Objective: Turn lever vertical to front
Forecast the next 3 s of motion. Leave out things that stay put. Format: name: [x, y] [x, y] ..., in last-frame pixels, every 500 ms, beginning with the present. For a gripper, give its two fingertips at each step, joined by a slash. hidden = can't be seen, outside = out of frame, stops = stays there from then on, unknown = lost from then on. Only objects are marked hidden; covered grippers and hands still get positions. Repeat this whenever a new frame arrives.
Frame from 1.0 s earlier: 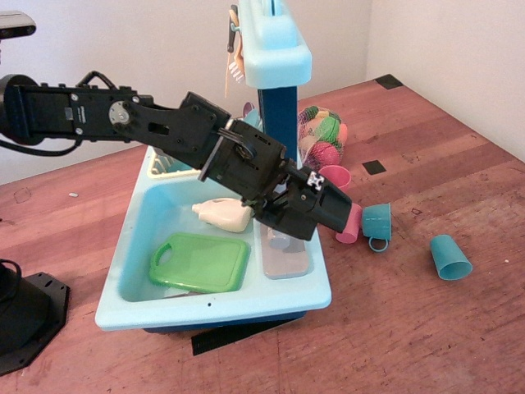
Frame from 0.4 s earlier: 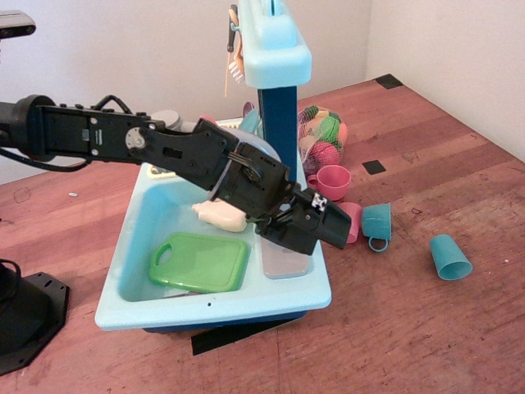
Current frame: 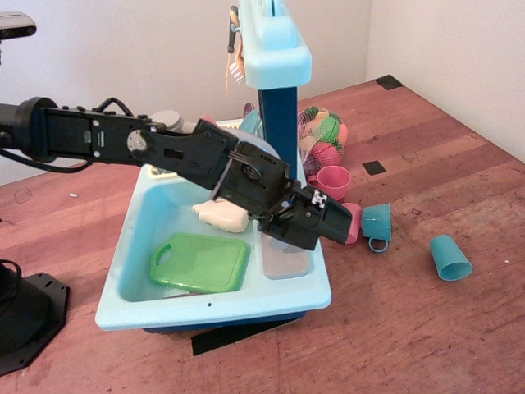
black robot gripper: [348, 230]/[317, 240] [337, 229]/[309, 240] [305, 236]/[280, 246] [295, 225]/[275, 236] [280, 225]/[262, 237] [208, 228]/[193, 240] [167, 231]/[155, 243]

